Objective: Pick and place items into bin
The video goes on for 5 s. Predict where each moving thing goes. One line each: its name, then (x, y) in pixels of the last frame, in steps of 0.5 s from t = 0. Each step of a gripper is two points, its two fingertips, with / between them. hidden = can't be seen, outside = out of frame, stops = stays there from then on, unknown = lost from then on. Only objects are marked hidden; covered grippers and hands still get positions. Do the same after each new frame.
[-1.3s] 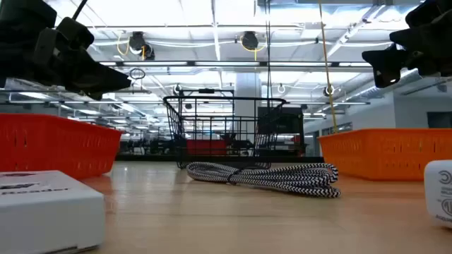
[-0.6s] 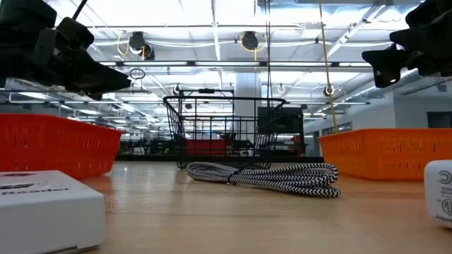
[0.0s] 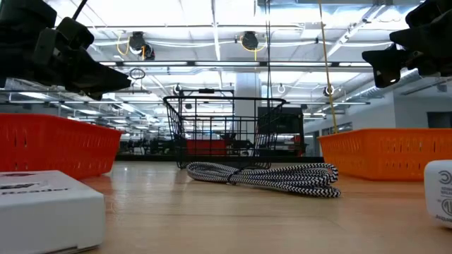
black and white braided cable: (264, 179) (264, 179) (264, 179) (264, 179) (264, 179) (264, 179) (264, 179) (264, 179) (264, 179) (260, 177) (239, 171)
robot's left gripper: (133, 83)/(129, 79) (133, 83)/(129, 79) (133, 83)/(129, 79) (134, 77)/(130, 71) (135, 56)/(131, 46) (135, 46)/(131, 36) (132, 43)/(126, 32) (131, 37)/(125, 26) stops
robot's right gripper: (396, 51)/(370, 67) (396, 51)/(370, 67) (396, 50)/(370, 68) outside/(366, 29) (363, 28)/(351, 54) (333, 12)/(324, 37) outside/(246, 14) (276, 90)/(291, 109) (285, 168)/(301, 170) (284, 193)/(297, 190) (257, 181)/(260, 182)

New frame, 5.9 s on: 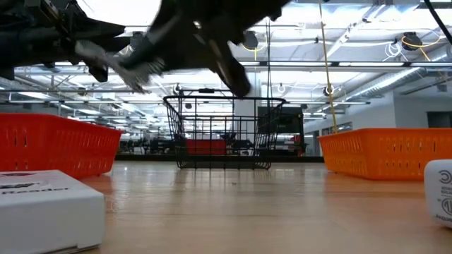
black and white braided cable: (121, 65) (93, 63) (63, 67) (60, 61) (118, 41) (159, 23) (151, 36) (146, 36) (145, 30) (145, 22) (138, 14)
robot's left gripper: (132, 39)/(126, 29) (132, 37)/(127, 28) (131, 30)/(126, 21) (130, 28)/(124, 18) (118, 9)/outside (135, 42)/(119, 5) (144, 27)/outside (148, 0)/outside (139, 2)/outside (140, 19)/outside (124, 0)/outside
robot's right gripper: (124, 61)/(126, 64) (90, 61)/(92, 63) (60, 61)/(62, 64) (58, 59)/(60, 62) (125, 57)/(127, 59) (179, 22)/(181, 23) (162, 50)/(164, 51) (167, 54)/(168, 55) (170, 33)/(171, 34) (172, 34)/(173, 35) (161, 21)/(172, 29)

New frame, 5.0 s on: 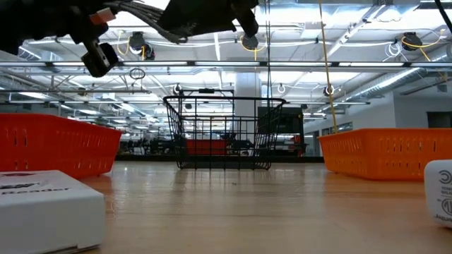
black and white braided cable: (138, 14) (95, 41) (52, 67) hidden hidden hidden hidden hidden hidden hidden hidden
robot's left gripper: (124, 0)/outside (67, 28)/(66, 26) (49, 50)/(48, 49) (57, 83)/(53, 69) (90, 47)/(73, 10) (114, 14)/outside (116, 23)/outside (118, 16)/outside stops
robot's right gripper: (161, 21)/(172, 29) outside/(214, 9) outside/(216, 15) (198, 0)/(210, 20) outside/(200, 13) (283, 77)/(299, 115) outside outside outside outside outside

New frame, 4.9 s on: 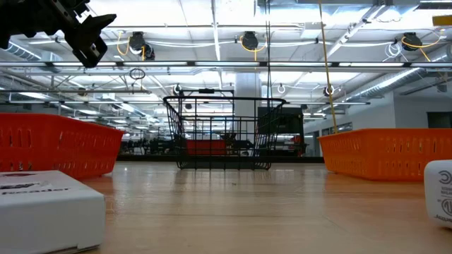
teal braided cable: hidden hidden (256, 21) (220, 9) (181, 12) (169, 12) (167, 12) (145, 14) (115, 36) (80, 57) (54, 92)
robot's left gripper: (116, 16)/outside (116, 20)/outside (123, 34)/outside (145, 34)/(130, 1) (166, 38)/(153, 5) (178, 44)/(166, 10) (171, 27)/(170, 25) (150, 6)/(148, 2) (116, 44)/(115, 37) (56, 95)/(57, 90) (47, 88)/(50, 80)
robot's right gripper: outside (447, 107)/(448, 108) outside outside outside outside outside outside outside outside outside

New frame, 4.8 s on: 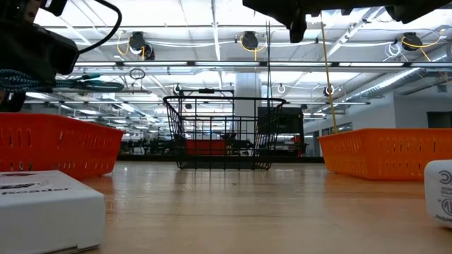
teal braided cable: (53, 83) (54, 105) (62, 122) (71, 126) stops
robot's left gripper: (50, 91)/(51, 88) (40, 75)/(44, 65) (25, 106)/(34, 91) (105, 3)/outside outside outside outside (94, 3)/outside outside stops
robot's right gripper: outside outside outside outside/(243, 3) (274, 26)/(277, 55) outside/(311, 48) (417, 35)/outside outside outside outside outside

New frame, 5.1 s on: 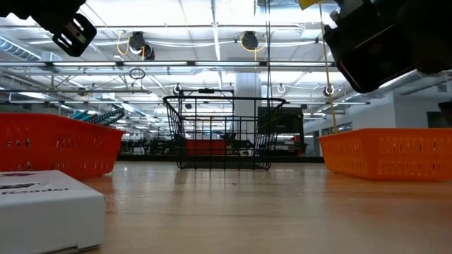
white wall charger: hidden (345, 159) (271, 105) (240, 37) (229, 68) (230, 95) (232, 131) (232, 149) (234, 157) stops
robot's left gripper: outside outside outside outside outside (98, 3)/outside (95, 10)/outside stops
robot's right gripper: outside (320, 149)/(345, 170) (250, 73)/(270, 99) (227, 22)/(239, 38) (227, 57)/(235, 67) (222, 84)/(230, 91) (227, 128)/(236, 132) (227, 138)/(237, 142) (221, 129)/(231, 135) (226, 52)/(236, 67) outside/(288, 17)

